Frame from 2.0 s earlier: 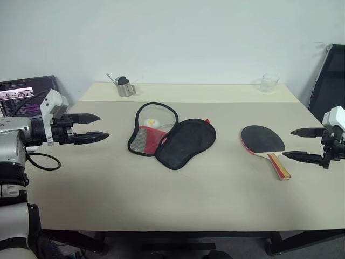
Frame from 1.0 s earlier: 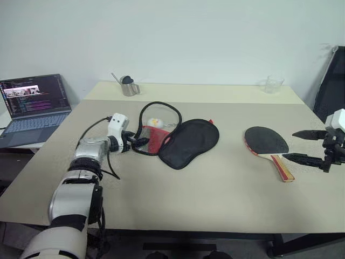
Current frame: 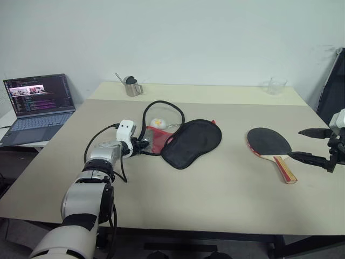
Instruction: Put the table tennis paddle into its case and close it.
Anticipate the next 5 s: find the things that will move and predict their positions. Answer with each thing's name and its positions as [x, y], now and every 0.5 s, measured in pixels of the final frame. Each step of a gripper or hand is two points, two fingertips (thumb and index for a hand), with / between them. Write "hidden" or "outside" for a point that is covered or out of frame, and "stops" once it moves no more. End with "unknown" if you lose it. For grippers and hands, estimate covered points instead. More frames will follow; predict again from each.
red and black paddle case: [180, 135] [172, 131] [187, 127] [186, 128] [185, 127] [192, 133] stops
white plush zipper charm: [158, 124] [155, 124] [164, 122] [168, 120] [168, 120] [168, 120] [168, 120] [168, 120] [168, 120] [167, 120] [164, 120]
left gripper: [146, 141]/[149, 144] [138, 141]/[141, 144] [155, 138]/[158, 140] [153, 138]/[155, 140] [154, 138]/[156, 140] [160, 144]/[163, 146] [151, 144]/[169, 149] [143, 152]/[157, 156] [167, 141]/[175, 156] [176, 144]/[182, 161] [176, 144]/[182, 161]
right gripper: [298, 133]/[287, 154] [298, 134]/[286, 155] [296, 134]/[285, 155] [296, 137]/[285, 158] [294, 135]/[283, 156] [289, 139]/[280, 160] [286, 139]/[277, 161] [291, 140]/[280, 160] [293, 152]/[275, 160] [285, 158]/[268, 163] [279, 156]/[268, 159]

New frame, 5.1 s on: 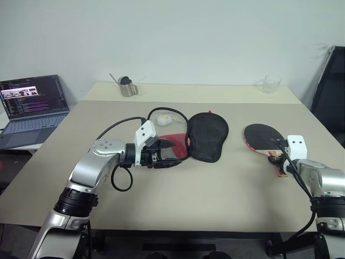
red and black paddle case: [191, 135] [187, 135] [187, 135] [187, 135] [187, 135] [187, 135] [188, 135] [192, 135] [190, 135] [198, 135] [205, 135]
table tennis paddle: [267, 145] [243, 100] [206, 115] [203, 125] [205, 131] [207, 132] stops
left gripper: [176, 144]/[182, 161] [174, 146]/[181, 162] [160, 155]/[167, 171] [158, 159]/[165, 175] [157, 158]/[165, 173] [155, 155]/[163, 169] [142, 143]/[155, 150] [153, 140]/[163, 146] [159, 137]/[162, 139] [175, 133]/[178, 135] [190, 129]/[194, 131]
right gripper: [278, 156]/[268, 158] [250, 115]/[241, 117] [214, 128]/[206, 130] [209, 135]/[200, 137] [210, 139]/[200, 140] [213, 137]/[196, 139] [234, 122]/[218, 126] [241, 124]/[223, 129] [241, 125]/[223, 129] [259, 122]/[238, 125] [277, 118]/[253, 120]

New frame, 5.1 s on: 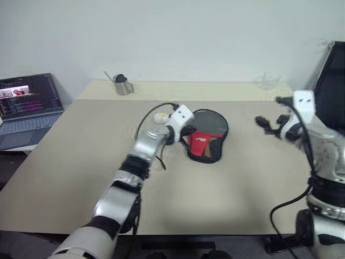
red and black paddle case: [206, 135] [209, 135] [208, 135] [207, 135] [207, 136] [209, 140] [212, 151] [215, 172] [215, 183] [213, 186] [213, 186]
table tennis paddle: [210, 133] [210, 133] [209, 133] [207, 133] [207, 134] [209, 138] [211, 148] [214, 169] [215, 179] [213, 181] [213, 181]
white plush zipper charm: [163, 118] [163, 118] [163, 118] [163, 118] [163, 118] [165, 118] [170, 122] [180, 131] [182, 136] stops
left gripper: [194, 128]/[197, 130] [163, 149]/[164, 150] [163, 152]/[164, 154] [165, 153]/[166, 154] [165, 153]/[167, 154] [165, 153]/[167, 155] [165, 153]/[167, 154] [165, 151]/[167, 153] [165, 151]/[167, 153] [166, 149]/[167, 151] [169, 138]/[170, 140]
right gripper: [280, 118]/[256, 119] [249, 141]/[230, 142] [226, 143]/[214, 145] [213, 144]/[208, 151] [216, 149]/[213, 154] [218, 155]/[215, 159] [222, 169]/[219, 173] [228, 195]/[226, 198] [229, 208]/[227, 213] [226, 201]/[222, 211] [225, 167]/[213, 179]

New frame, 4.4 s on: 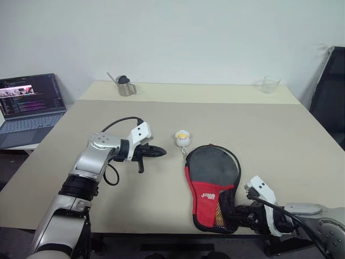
white VR controller: hidden hidden hidden hidden hidden hidden hidden hidden [16, 94] [29, 95] [45, 114]
left gripper: [165, 152]/[167, 153] [168, 140]/[170, 142] [171, 130]/[174, 132] [176, 127]/[183, 133] [182, 135]/[192, 141] [188, 142]/[195, 147] [193, 141]/[198, 145] [198, 139]/[202, 143] [201, 137]/[204, 140] [199, 133]/[203, 137] [213, 140]/[216, 144]
right gripper: [226, 208]/[224, 218] [226, 174]/[215, 185] [221, 149]/[205, 160] [203, 159]/[191, 165] [197, 165]/[191, 168] [195, 166]/[192, 169] [195, 168]/[191, 171] [194, 170]/[191, 174] [193, 173]/[190, 176] stops
human hand: outside outside outside outside outside outside outside outside [23, 95]/[9, 83] [40, 97]/[25, 81] [48, 126]/[52, 101]

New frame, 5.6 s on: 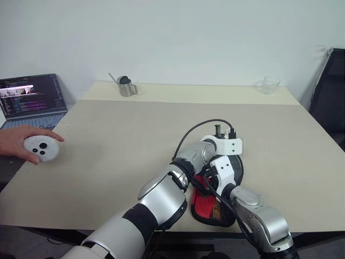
white plush zipper charm: hidden hidden [224, 145] [222, 151] [221, 149] [219, 145] [220, 145] [222, 148] [223, 151] [220, 151] [222, 153]
white VR controller: [41, 148] [16, 143] hidden hidden hidden hidden hidden hidden hidden hidden hidden
left gripper: [218, 149]/[222, 153] [214, 146]/[219, 154] [211, 142]/[214, 152] [197, 147]/[199, 159] [188, 168]/[187, 180] [197, 174]/[197, 187] [203, 179]/[203, 192] [199, 163]/[198, 176] [199, 150]/[198, 162] [211, 163]/[214, 172] [216, 173]/[218, 176]
right gripper: [194, 175]/[191, 179] [201, 171]/[193, 181] [225, 159]/[212, 176] [253, 151]/[237, 163] [256, 154]/[243, 162] [246, 153]/[235, 160] [241, 151]/[229, 158] [254, 144]/[239, 152] [263, 134]/[246, 144] [236, 130]/[219, 137] [226, 139]/[211, 145]
human hand: [38, 162]/[64, 140] [12, 156]/[43, 132] outside outside outside outside outside outside outside outside outside

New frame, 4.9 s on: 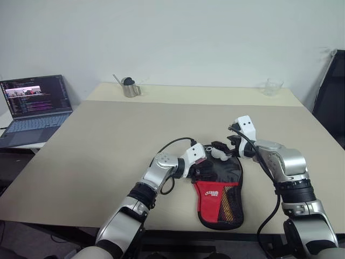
red and black paddle case: [218, 186] [219, 186] [220, 186] [221, 187] [222, 188] [223, 188] [224, 189] [225, 190] stops
table tennis paddle: [218, 181] [219, 181] [220, 182] [221, 182] [222, 183] [223, 183] [224, 184] [225, 185] stops
white plush zipper charm: [221, 153] [222, 153] [222, 153] [225, 152] [236, 149] [247, 146] [266, 157] [281, 176] [285, 196] [282, 223] [275, 238]
white VR controller: hidden hidden hidden hidden hidden [12, 141] [4, 164] [1, 184] hidden hidden hidden
left gripper: [215, 172]/[217, 176] [217, 175]/[219, 178] [219, 177]/[220, 180] [220, 178]/[221, 181] [222, 179]/[223, 182] [223, 181]/[224, 183] [225, 181]/[226, 184] [226, 182]/[227, 184] stops
right gripper: [227, 137]/[211, 143] [226, 143]/[212, 149] [226, 147]/[214, 154] [228, 149]/[218, 156] [239, 146]/[230, 152] [249, 143]/[241, 148] [268, 152]/[261, 159] [283, 170]/[276, 179] [290, 191]/[281, 202] [287, 217]/[276, 230] [281, 233]/[271, 246]
human hand: outside outside outside outside outside [22, 144]/[39, 149] [9, 169]/[26, 175] [2, 191]/[17, 197] outside outside outside

